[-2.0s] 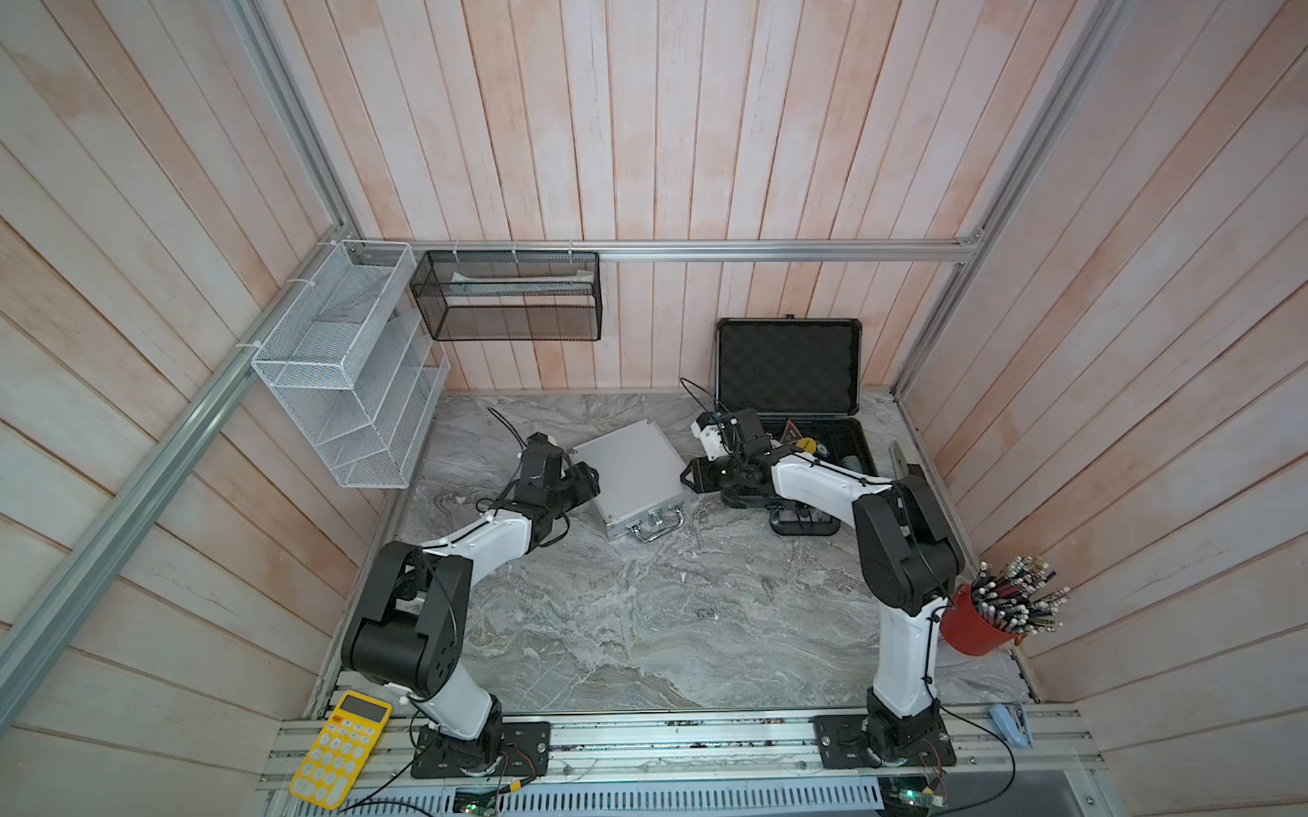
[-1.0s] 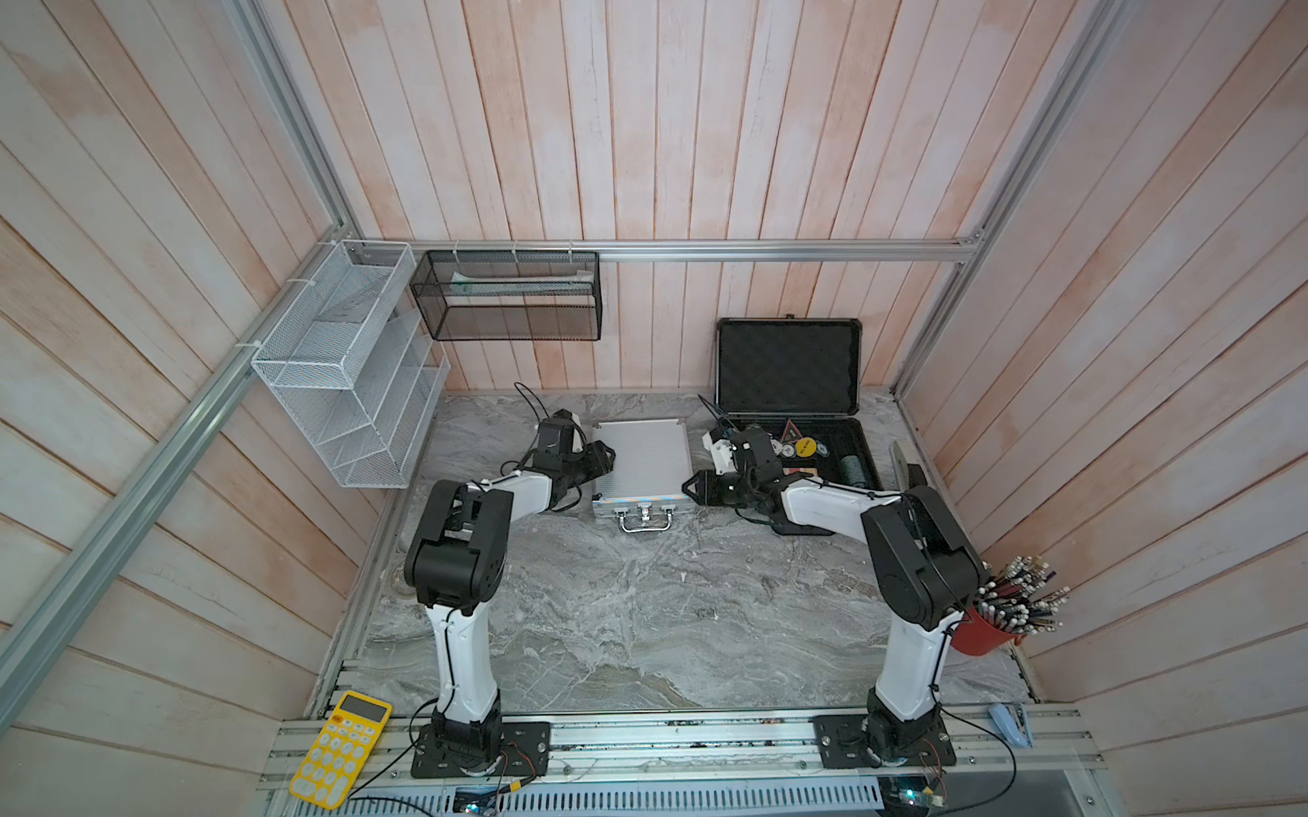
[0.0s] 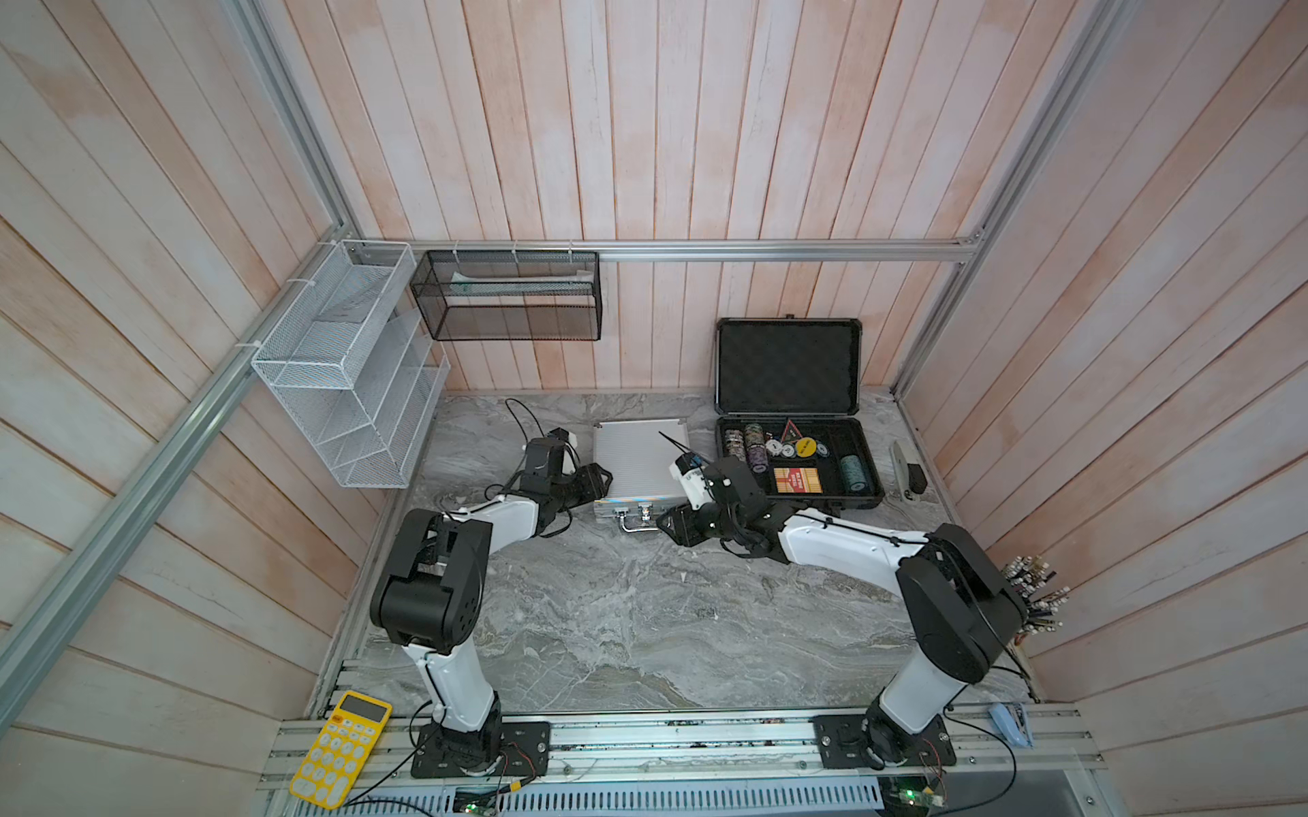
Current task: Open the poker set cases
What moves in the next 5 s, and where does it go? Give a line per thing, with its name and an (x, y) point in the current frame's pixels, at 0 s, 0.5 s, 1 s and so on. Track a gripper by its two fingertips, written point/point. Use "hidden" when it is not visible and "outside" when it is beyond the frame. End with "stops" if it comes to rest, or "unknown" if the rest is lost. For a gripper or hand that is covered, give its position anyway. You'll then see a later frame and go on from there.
robot's left gripper: (589, 485)/(611, 477) (590, 488)/(611, 480) (590, 491)/(611, 484) (591, 490)/(612, 483) (590, 491)/(611, 484) (558, 487)/(576, 480) (563, 509)/(578, 502) (575, 503)/(589, 497) (575, 502)/(589, 496) (573, 498)/(588, 492) (570, 488)/(585, 481)
robot's right gripper: (658, 521)/(675, 515) (640, 523)/(657, 516) (631, 518)/(648, 512) (628, 521)/(643, 515) (651, 512)/(665, 507) (702, 490)/(712, 489) (701, 502)/(710, 502) (695, 502)/(703, 502) (692, 499)/(701, 499) stops

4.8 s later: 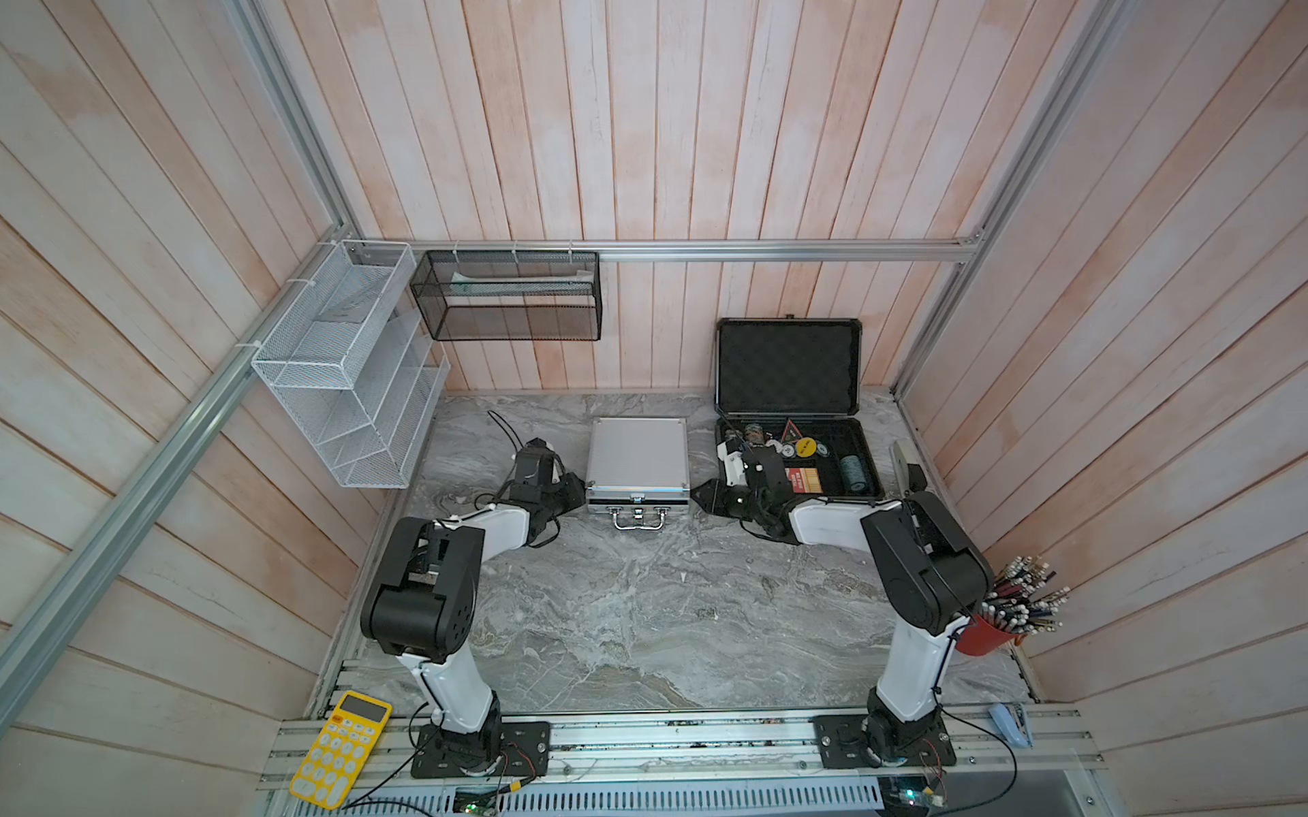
robot's left gripper: (571, 492)/(586, 486) (570, 484)/(586, 477) (567, 472)/(585, 465) (557, 448)/(583, 437) (548, 426)/(576, 415) (556, 456)/(583, 446) (546, 475)/(573, 463) (569, 482)/(595, 471) (570, 480)/(596, 469) (576, 477)/(602, 467) (571, 457)/(601, 448)
robot's right gripper: (689, 493)/(697, 495) (691, 486)/(698, 489) (692, 470)/(698, 475) (692, 449)/(698, 453) (678, 431)/(682, 434) (679, 428)/(683, 431) (658, 486)/(674, 491) (650, 492)/(666, 500) (652, 491)/(666, 500) (654, 487)/(669, 496) (664, 467)/(678, 476)

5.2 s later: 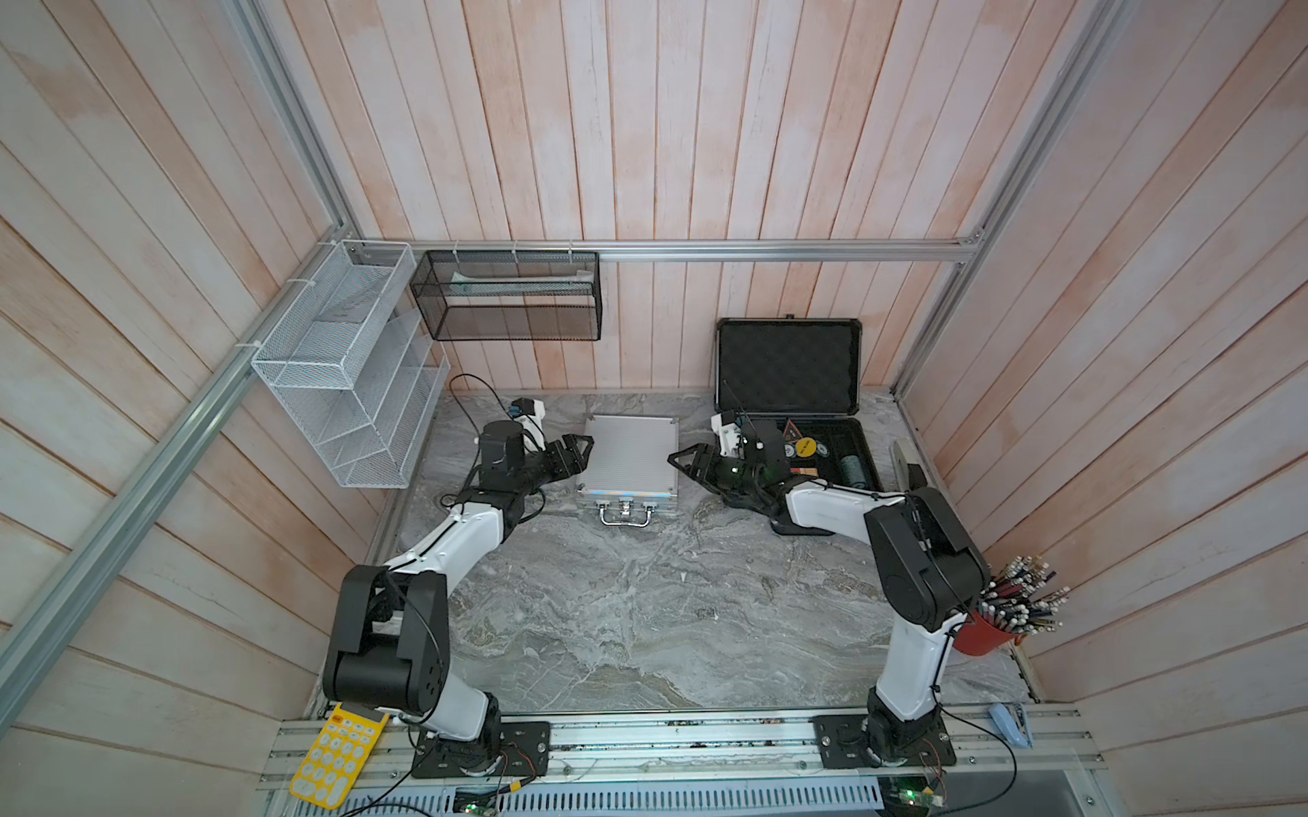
small silver poker case: (630, 466) (630, 466) (630, 466) (631, 466) (632, 466) (634, 466) (634, 466) (634, 464) (634, 458) (634, 445) (635, 435)
robot's left gripper: (562, 449)/(592, 441) (553, 468)/(583, 458) (577, 483)/(605, 473) (578, 481)/(607, 470) (581, 480)/(610, 470) (583, 476)/(612, 466) (579, 462)/(610, 453) (532, 452)/(565, 441) (547, 489)/(575, 476) (579, 495)/(607, 486) (581, 502)/(609, 492)
robot's right gripper: (669, 458)/(683, 468) (671, 458)/(687, 467) (658, 490)/(675, 499) (659, 488)/(675, 497) (661, 486)/(679, 495) (663, 481)/(681, 491) (666, 470)/(680, 482) (669, 444)/(681, 457) (662, 410)/(673, 422) (656, 384)/(666, 396) (660, 357)/(668, 370)

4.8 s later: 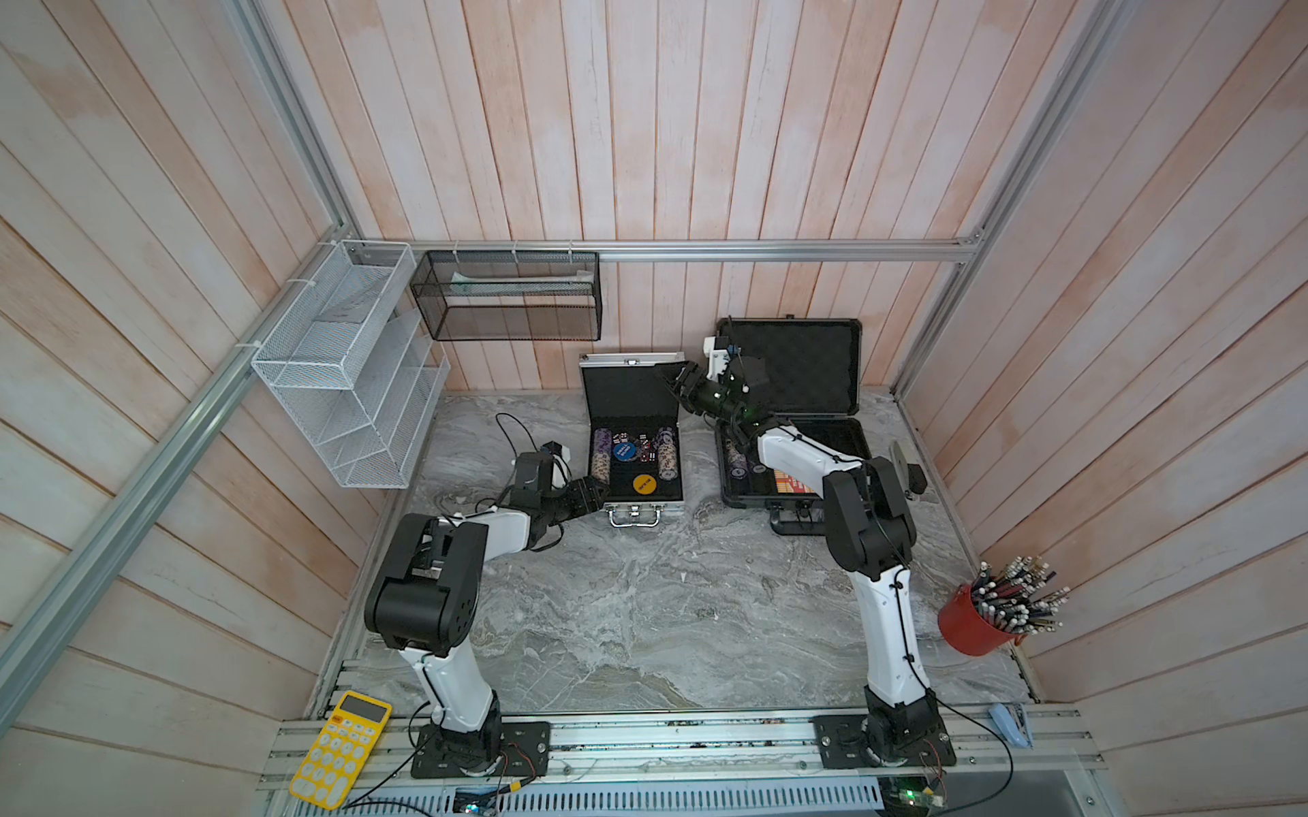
robot's left gripper: (580, 499)/(608, 489) (582, 504)/(610, 495) (583, 504)/(610, 495) (584, 503)/(608, 496) (589, 495)/(603, 491) (591, 497)/(601, 493) (591, 494)/(600, 491) (586, 495)/(603, 490) (542, 464)/(576, 456) (476, 488)/(525, 472) (454, 525)/(505, 507)
robot's right gripper: (655, 367)/(664, 379) (662, 348)/(669, 362) (665, 367)/(672, 382) (678, 370)/(694, 379) (686, 479)/(704, 478) (685, 479)/(697, 479) (682, 489)/(688, 489) (681, 490)/(697, 492) (725, 435)/(748, 439) (867, 477)/(902, 491) (879, 519)/(924, 542)

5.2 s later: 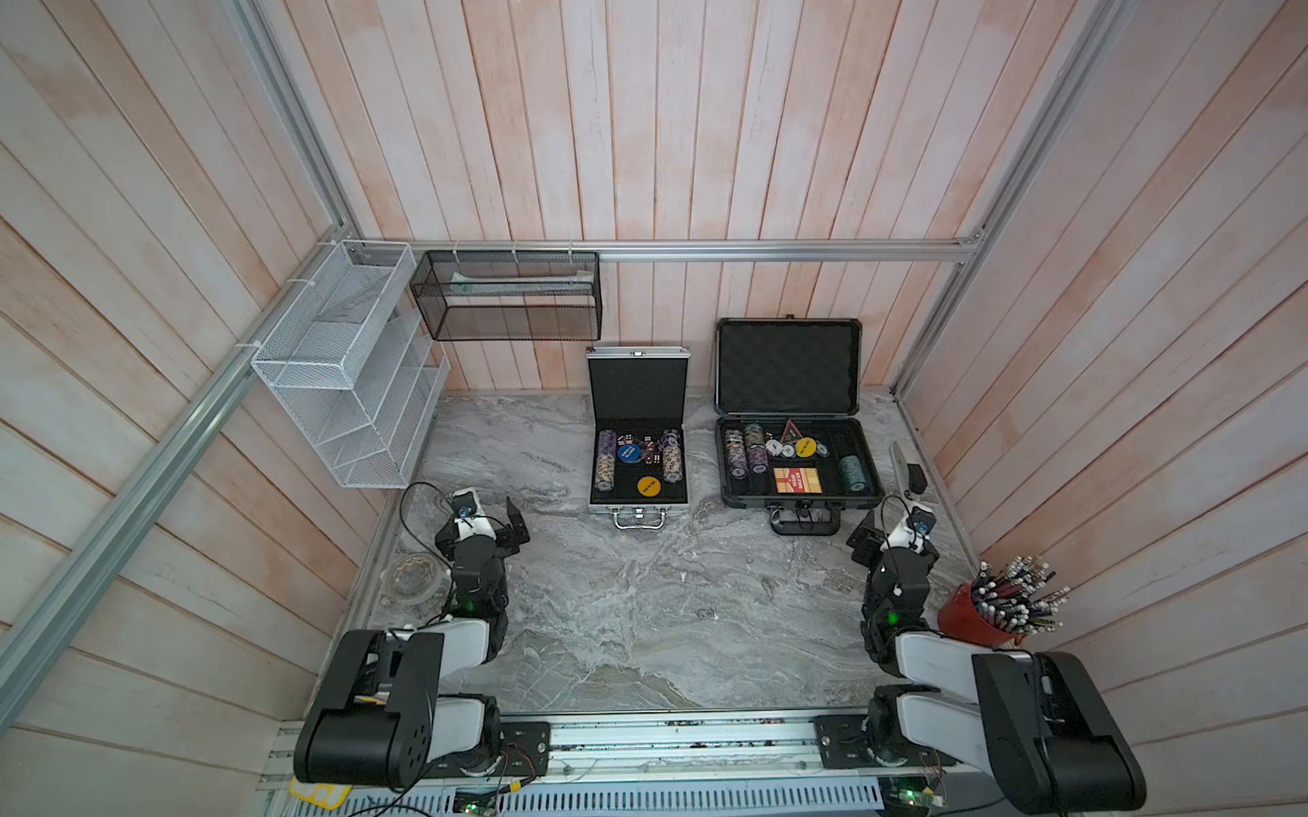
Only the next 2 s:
robot's left gripper: (455, 516)/(507, 501) (468, 495)/(518, 486) stops
robot's right gripper: (874, 512)/(918, 531) (845, 497)/(890, 506) (831, 491)/(881, 496) stops

